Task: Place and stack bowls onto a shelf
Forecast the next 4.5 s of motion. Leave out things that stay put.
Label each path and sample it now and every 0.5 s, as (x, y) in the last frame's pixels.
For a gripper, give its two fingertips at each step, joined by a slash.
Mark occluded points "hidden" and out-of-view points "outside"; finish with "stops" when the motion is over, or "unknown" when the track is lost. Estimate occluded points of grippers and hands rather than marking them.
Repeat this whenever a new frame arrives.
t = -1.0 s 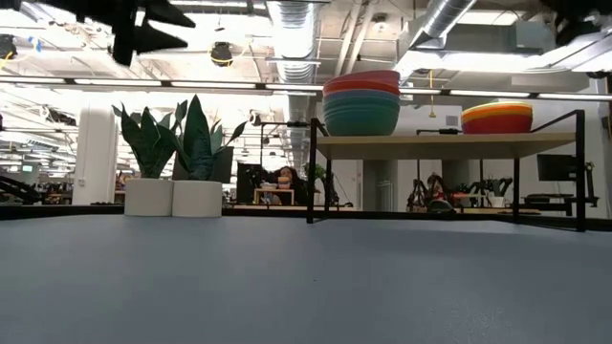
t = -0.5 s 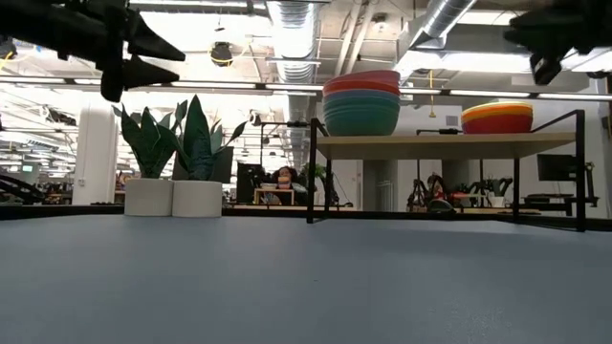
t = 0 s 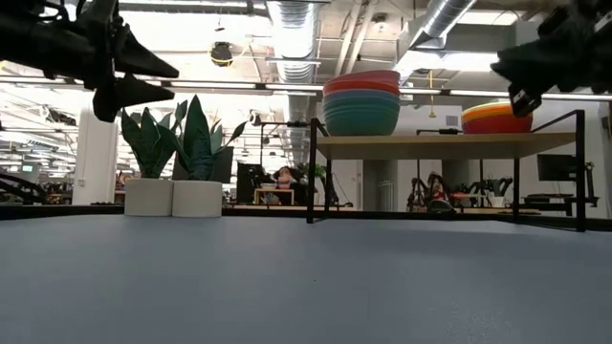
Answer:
left gripper: (179, 74)/(175, 96) (172, 92)/(169, 111) (151, 51)/(157, 75) (124, 57)/(144, 83) (95, 53)/(131, 81) stops
right gripper: (497, 54)/(491, 66) (491, 75)/(483, 86) stops

